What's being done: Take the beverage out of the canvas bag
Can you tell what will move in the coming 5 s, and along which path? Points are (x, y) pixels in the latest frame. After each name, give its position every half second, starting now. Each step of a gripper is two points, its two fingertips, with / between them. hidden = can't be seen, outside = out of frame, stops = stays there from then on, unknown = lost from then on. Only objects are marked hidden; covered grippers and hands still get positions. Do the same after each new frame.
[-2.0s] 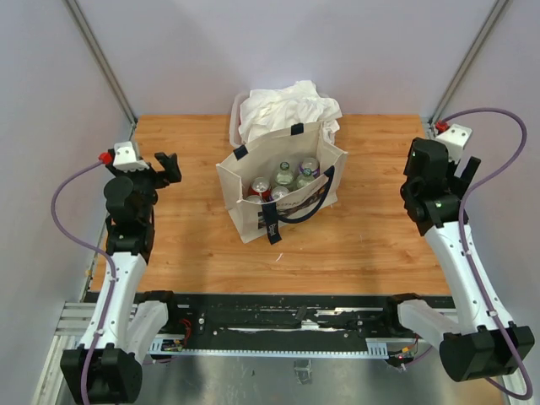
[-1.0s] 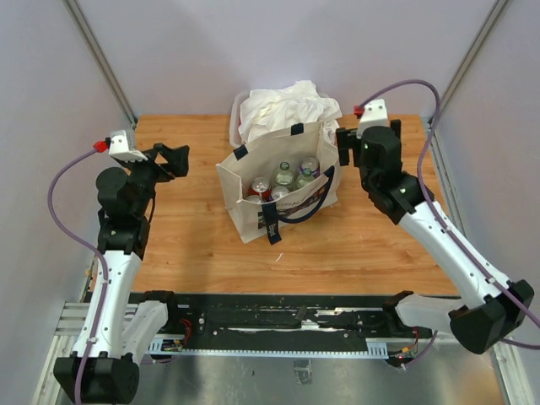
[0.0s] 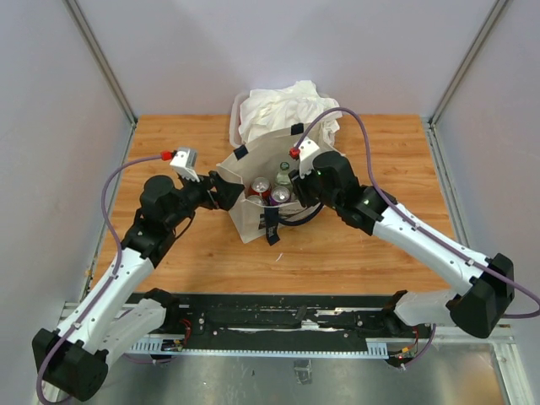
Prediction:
robot's left gripper: (220, 180)/(243, 185) (234, 186)/(254, 191) (250, 200)/(251, 200) (256, 214)/(256, 214) (255, 230)/(255, 230) (255, 239)/(255, 239) stops
robot's right gripper: (293, 189)/(301, 183) (290, 195)/(298, 189) (288, 198)/(295, 191) (296, 221)/(302, 216) (297, 234)/(303, 229) (286, 228)/(305, 214) (280, 206)/(304, 195) (269, 204)/(293, 194) (266, 203)/(287, 193) (271, 203)/(287, 194) (279, 160)/(299, 147)

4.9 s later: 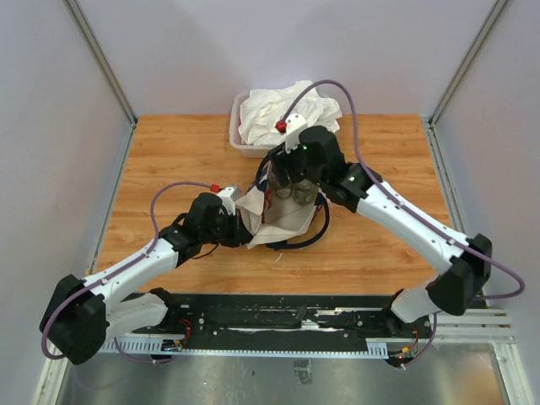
robot's right gripper: (275, 169)/(293, 156) (351, 133)/(376, 128) (373, 185)/(394, 187) (366, 190)/(385, 194) (362, 186)/(390, 193) (345, 133)/(364, 131) (289, 160)/(306, 150) (290, 173)/(310, 163) (296, 177)/(314, 170) (300, 172)/(306, 171) (300, 172)/(306, 170)

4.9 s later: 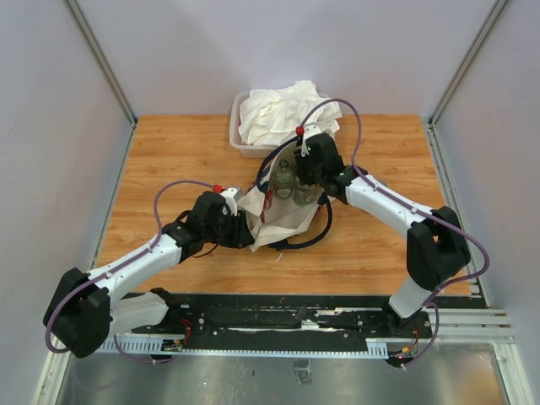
clear glass bottle: (304, 186) (305, 169) (361, 149) hidden (366, 224) stops
robot's right gripper: (300, 172)/(306, 170) (306, 152)/(313, 148) (360, 132)/(370, 129) (377, 158)/(387, 157) (369, 201)/(377, 202) (371, 202)/(379, 204) (363, 181)/(389, 183) (318, 129)/(321, 128) (291, 165)/(293, 164) (300, 171)/(311, 168) (299, 170)/(325, 166)

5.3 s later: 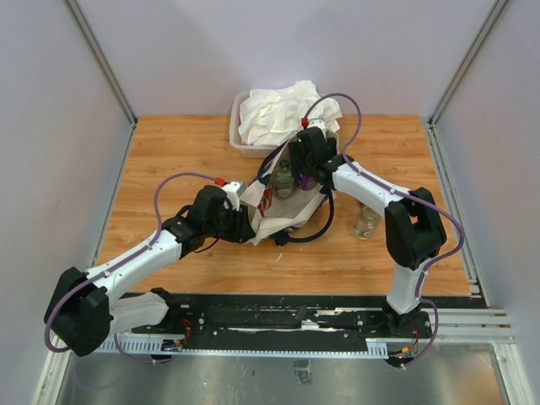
purple soda can: (307, 173) (307, 173) (307, 173) (309, 175) (312, 167) (313, 156) hidden (363, 158) (353, 159) (352, 163) (352, 165)
robot's right gripper: (299, 167)/(325, 164) (297, 164)/(322, 161) (300, 168)/(320, 166) (301, 167)/(319, 165) (304, 159)/(323, 153) (312, 142)/(334, 134) (354, 127)/(381, 122) (352, 149)/(374, 146) (345, 150)/(364, 148) (344, 157)/(363, 156) (342, 158)/(369, 157)

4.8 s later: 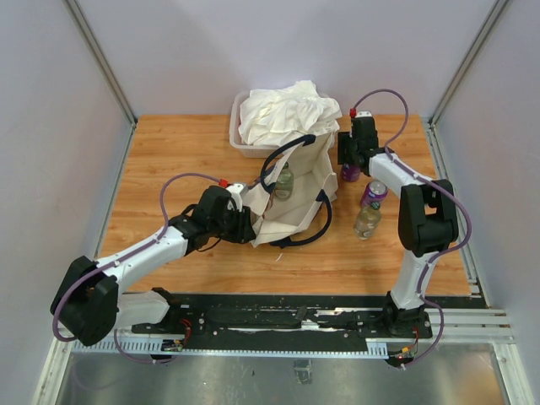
clear glass bottle: (283, 180) (283, 180) (283, 180) (283, 180) (283, 180) (283, 180) (286, 171) (301, 152) (358, 149) (368, 165) (354, 179)
robot's right gripper: (344, 157)/(364, 156) (345, 144)/(369, 142) (324, 127)/(337, 123) (290, 166)/(310, 157) (278, 175)/(298, 166) (276, 171)/(288, 165) (279, 169)/(285, 166) (299, 133)/(306, 129) (358, 122)/(368, 120) (368, 144)/(376, 143) (354, 158)/(361, 157)

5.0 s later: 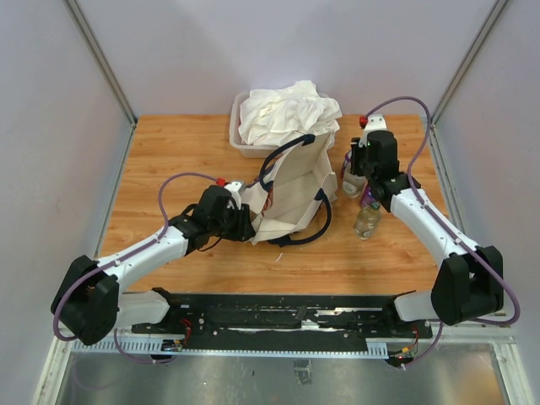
canvas tote bag: (289, 188) (289, 188) (289, 188) (289, 188) (288, 187) (285, 186) (282, 186) (282, 186) stops
clear glass bottle: (354, 178) (352, 191) (349, 185) stops
robot's left gripper: (245, 230)/(254, 232) (245, 230)/(255, 232) (245, 230)/(255, 232) (245, 230)/(255, 232) (243, 229)/(253, 231) (236, 226)/(246, 227) stops
robot's right gripper: (354, 157)/(362, 157) (351, 171)/(358, 170) (350, 168)/(357, 167) (341, 173)/(366, 171) (322, 139)/(337, 133) (275, 180)/(289, 170) (262, 190)/(280, 180) (255, 186)/(277, 177) (249, 184)/(271, 174) (244, 184)/(265, 175) (245, 184)/(262, 176)

